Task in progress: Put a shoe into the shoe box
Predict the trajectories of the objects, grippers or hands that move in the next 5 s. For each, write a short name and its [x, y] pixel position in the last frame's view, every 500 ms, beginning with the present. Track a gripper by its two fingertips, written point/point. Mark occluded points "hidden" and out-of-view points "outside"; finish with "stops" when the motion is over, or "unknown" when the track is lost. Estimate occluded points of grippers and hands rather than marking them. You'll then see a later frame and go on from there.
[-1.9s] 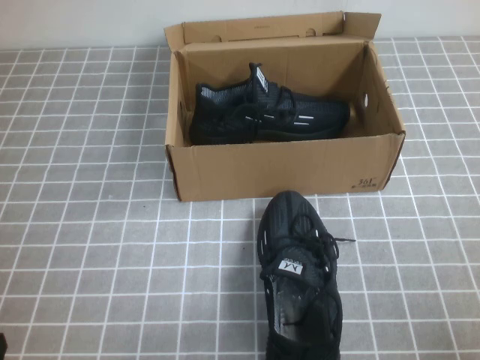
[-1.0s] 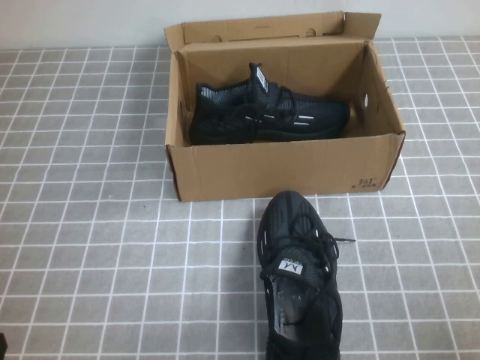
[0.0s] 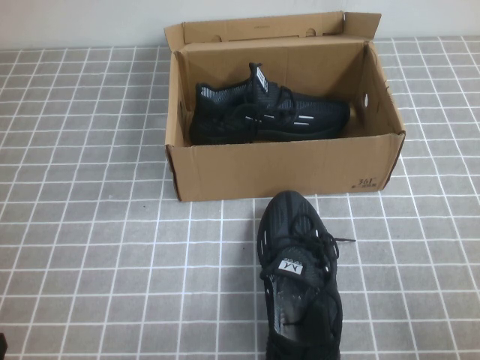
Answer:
black sneaker: [300, 281] [300, 281] [300, 281] [300, 281] [300, 281] [300, 281] [302, 283] [307, 282] [321, 265] [327, 263] [325, 265]
robot's right gripper: outside outside [389, 246]/[389, 246] [294, 307]/[298, 289] [288, 291]/[295, 242] [299, 272]/[306, 237] [303, 262]/[304, 260] [319, 233]/[319, 232] [326, 195]/[326, 194] [324, 194]/[324, 193] [321, 197]/[321, 196]

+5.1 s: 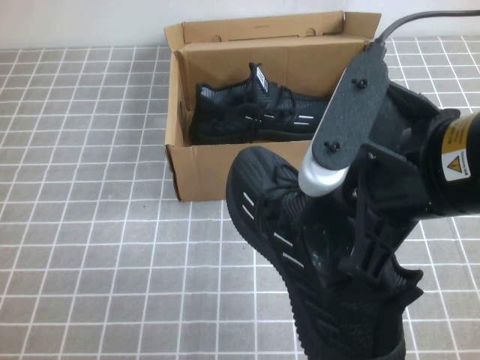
black sneaker: [324, 265] [326, 264] [332, 270] [334, 254] [321, 207] [304, 154] [301, 148] [309, 149] [299, 163] [289, 176] [293, 174]
robot's left gripper: outside [53, 265]/[53, 265] [149, 192]/[149, 192] [187, 150]/[187, 150] [193, 152]/[193, 152] [193, 112]/[193, 112] [202, 112]/[202, 112] [225, 116]/[231, 130] [225, 103]/[234, 143] [223, 104]/[232, 145] [249, 127]/[254, 166]
robot's right gripper: [320, 197]/[321, 196] [320, 197]/[321, 196] [327, 206]/[327, 205] [323, 200]/[322, 199] [315, 111]/[315, 110] [293, 85]/[293, 83] [281, 86]/[281, 85] [286, 101]/[285, 100] [277, 109]/[276, 108] [267, 121]/[266, 120] [268, 121]/[267, 120]

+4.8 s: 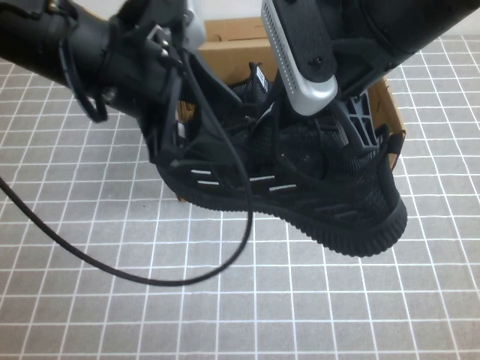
black sneaker: [291, 175] [295, 173] [303, 172] [309, 171] [298, 169] [293, 157] [293, 109] [294, 75] [295, 81] [293, 98] [291, 114]
robot's left gripper: [235, 112]/[241, 153] [249, 132]/[253, 170] [255, 140]/[256, 177] [263, 149]/[264, 168] [259, 160]/[259, 163] [258, 151]/[258, 153] [257, 108]/[258, 110] [264, 60]/[265, 62] [269, 72]/[270, 74] [267, 94]/[268, 96] [278, 112]/[279, 114]
robot's right gripper: [267, 121]/[267, 120] [272, 121]/[271, 120] [274, 121]/[274, 120] [276, 121]/[276, 121] [294, 126]/[292, 107] [353, 77]/[359, 53] [448, 22]/[448, 22] outside outside outside outside

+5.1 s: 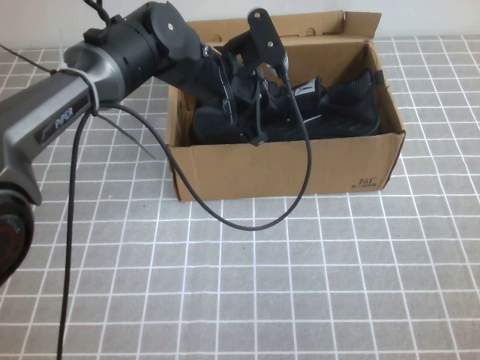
black sneaker: [290, 117] [287, 132] [287, 139] [288, 138] [288, 137] [289, 137] [290, 146] stops
robot's left gripper: [276, 111]/[277, 113] [274, 125]/[275, 127] [276, 134]/[276, 135] [281, 116]/[281, 117] [281, 130]/[281, 131] [279, 135]/[280, 136] [280, 151]/[281, 152] [279, 138]/[285, 155] [272, 42]/[290, 73] outside outside

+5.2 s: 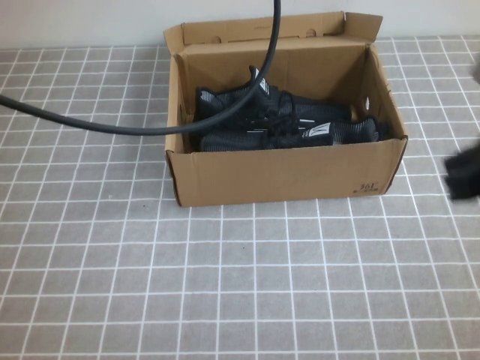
robot's left gripper: outside [138, 1]/[138, 1] [103, 31]/[103, 31] [110, 53]/[110, 53] [113, 53]/[113, 53] [113, 53]/[113, 53] [115, 54]/[115, 54] [116, 54]/[116, 54] [165, 46]/[165, 46] [235, 54]/[256, 56] [239, 81]/[260, 78]
robot's right gripper: [452, 168]/[452, 168] [334, 119]/[365, 113] [312, 127]/[341, 128] [310, 134]/[338, 137] [295, 141]/[321, 147] [294, 140]/[295, 140] [291, 139]/[291, 139] [276, 142]/[309, 148] [302, 79]/[321, 79] [340, 62]/[356, 61] [346, 67]/[362, 66]

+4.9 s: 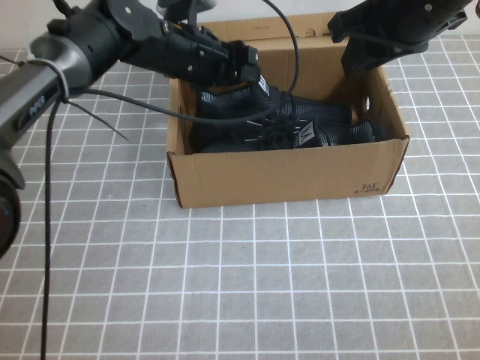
robot's left gripper: [237, 77]/[257, 75] [255, 87]/[275, 84] [256, 95]/[273, 91] [270, 86]/[270, 86] [281, 75]/[282, 75] [269, 80]/[289, 83] [215, 24]/[218, 25] outside outside outside [22, 284]/[22, 284]
robot's right gripper: [346, 67]/[362, 66] [345, 68]/[361, 66] [345, 68]/[361, 66] [345, 68]/[361, 66] [346, 68]/[360, 66] [346, 68]/[360, 66] [367, 31]/[376, 30] outside outside outside outside

